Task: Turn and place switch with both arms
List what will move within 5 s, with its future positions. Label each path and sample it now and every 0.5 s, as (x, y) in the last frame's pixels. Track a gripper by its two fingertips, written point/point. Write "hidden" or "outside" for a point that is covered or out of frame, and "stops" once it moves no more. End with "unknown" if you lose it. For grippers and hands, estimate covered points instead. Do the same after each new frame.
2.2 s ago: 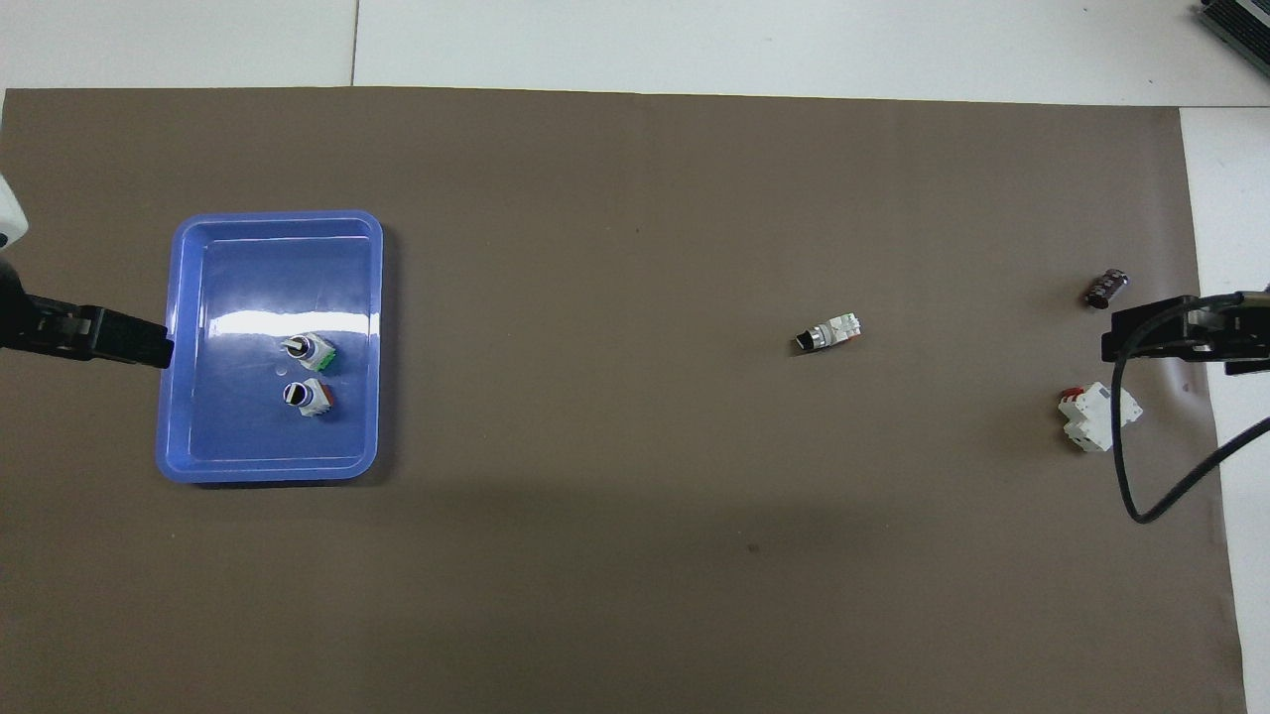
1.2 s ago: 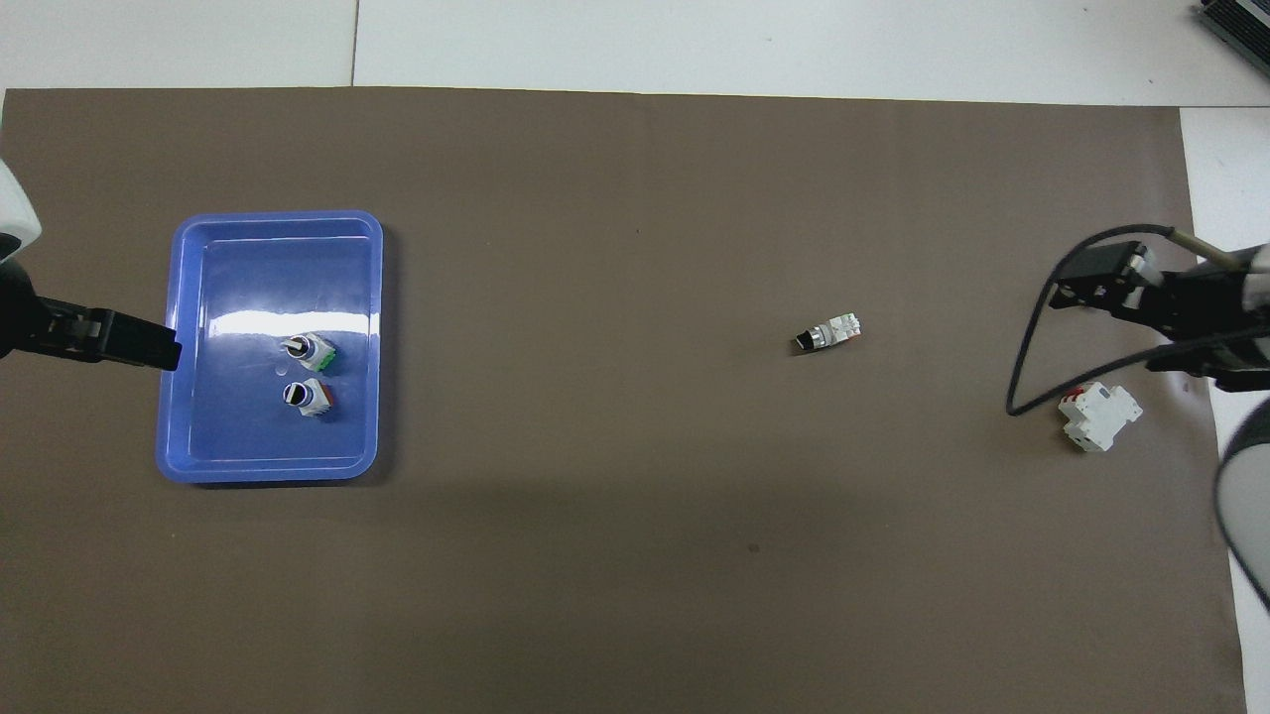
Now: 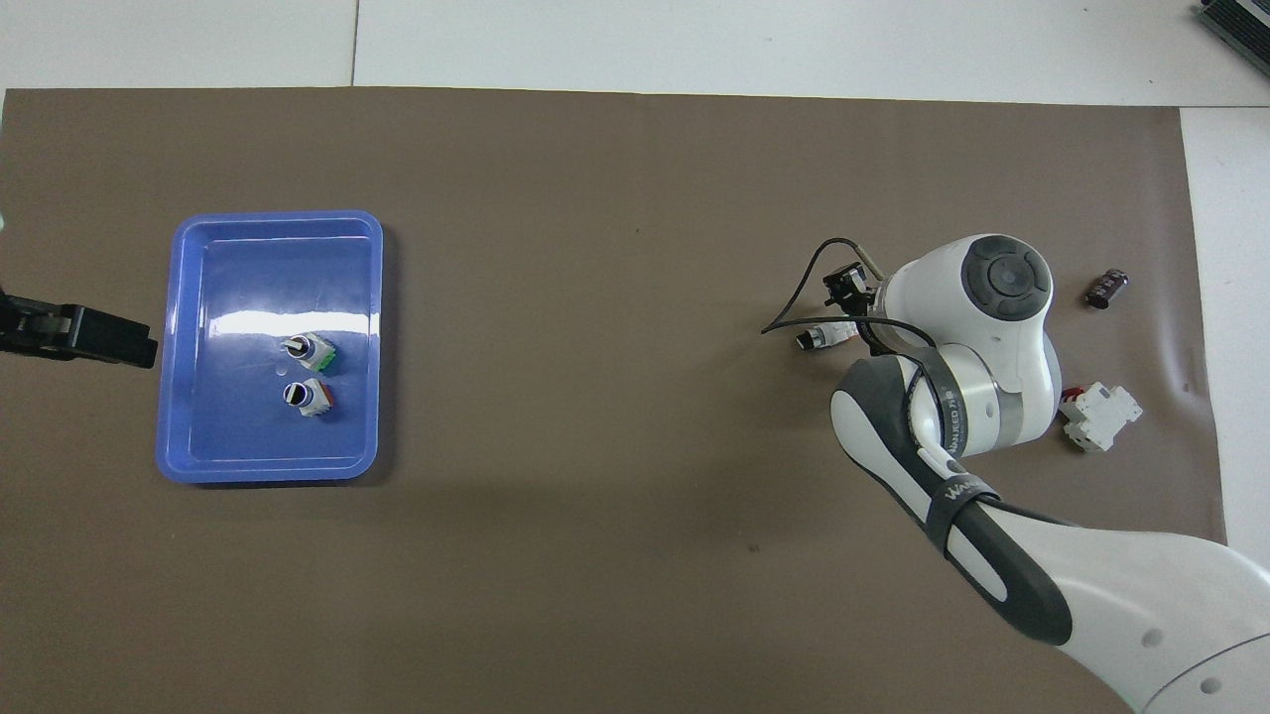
white rotary switch with black knob: (829, 333) (825, 338) (797, 328) (714, 309) (601, 324) (495, 346) (451, 347) stops
robot's left gripper: (137, 353)/(21, 342) (137, 353)/(21, 342) (137, 353)/(21, 342) (149, 361)/(34, 349) (222, 352)/(116, 358) (317, 333)/(236, 390) (398, 324)/(345, 394) (420, 322)/(377, 380) (419, 342)/(412, 351) (419, 341)/(412, 347) (413, 350)/(405, 349)
robot's right gripper: (865, 358)/(829, 302) (844, 344)/(830, 321) (818, 337)/(809, 314) (728, 316)/(723, 288) (598, 349)/(596, 317) (496, 372)/(496, 338) (454, 373)/(456, 338) stops

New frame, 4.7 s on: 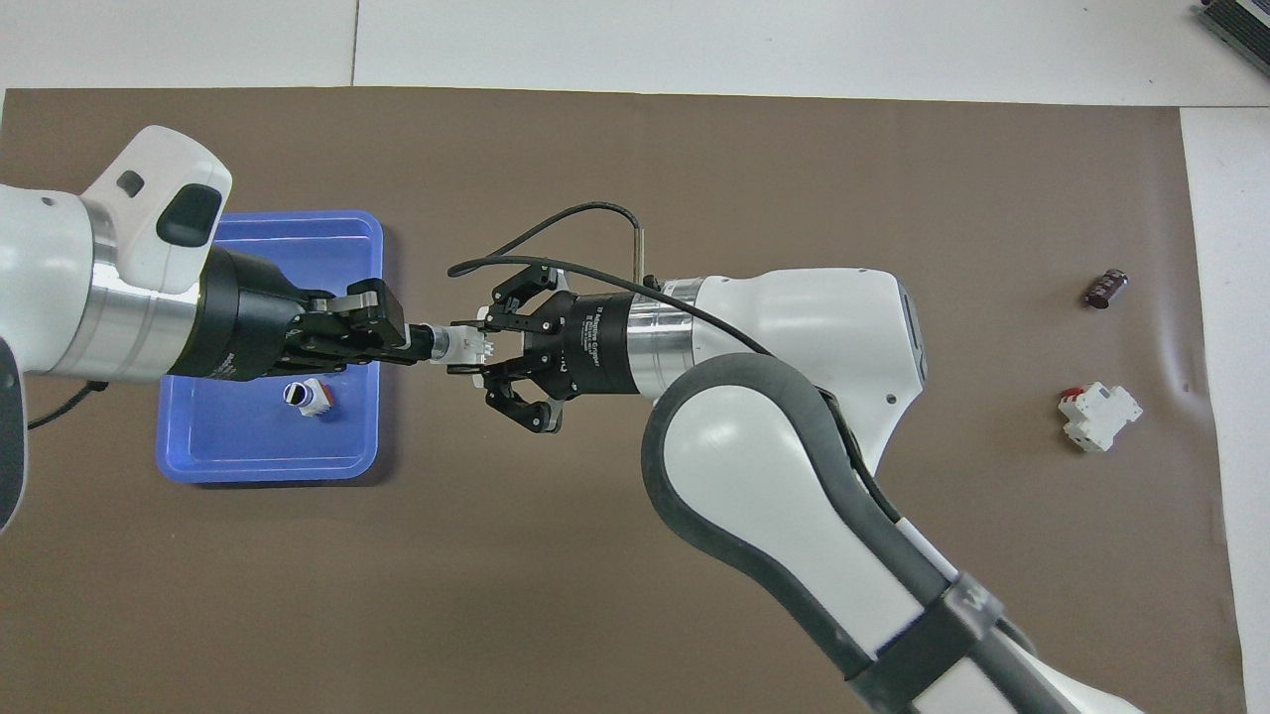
white rotary switch with black knob: (450, 345) (441, 355) (439, 359) (435, 361) (435, 361) (414, 365) (358, 336) (282, 317) (233, 317) (221, 330) (247, 354)
robot's left gripper: (418, 344)/(410, 348) (406, 358)/(399, 354) (398, 361)/(394, 352) (391, 363)/(390, 352) (391, 363)/(389, 352) (363, 370)/(361, 359) (310, 337)/(308, 326) (243, 321)/(240, 311) (186, 321)/(182, 312) (186, 327)/(183, 319) (210, 363)/(208, 355)
robot's right gripper: (453, 368)/(456, 332) (448, 377)/(450, 342) (444, 380)/(446, 345) (441, 383)/(442, 347) (440, 383)/(442, 347) (468, 371)/(471, 296) (637, 320)/(625, 218) (897, 294)/(832, 235) (1163, 306)/(1064, 282) (1246, 338)/(1131, 312) (1228, 348)/(1115, 323)

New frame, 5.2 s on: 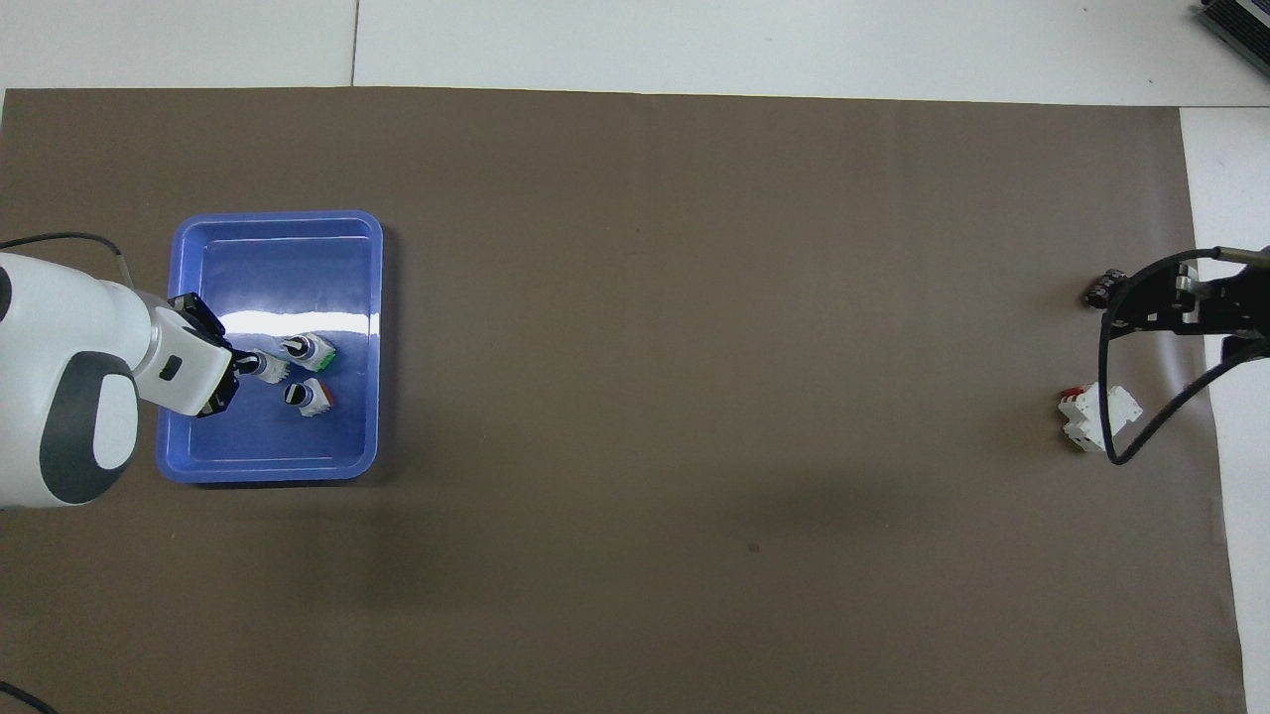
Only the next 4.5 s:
robot's left gripper: (233, 367)/(231, 360) (249, 379)/(245, 363) (247, 395)/(214, 330) (253, 411)/(191, 368) (233, 376)/(150, 347) (192, 333)/(84, 314) (158, 331)/(42, 314) (150, 329)/(34, 314) (125, 340)/(9, 329) (123, 343)/(7, 332)

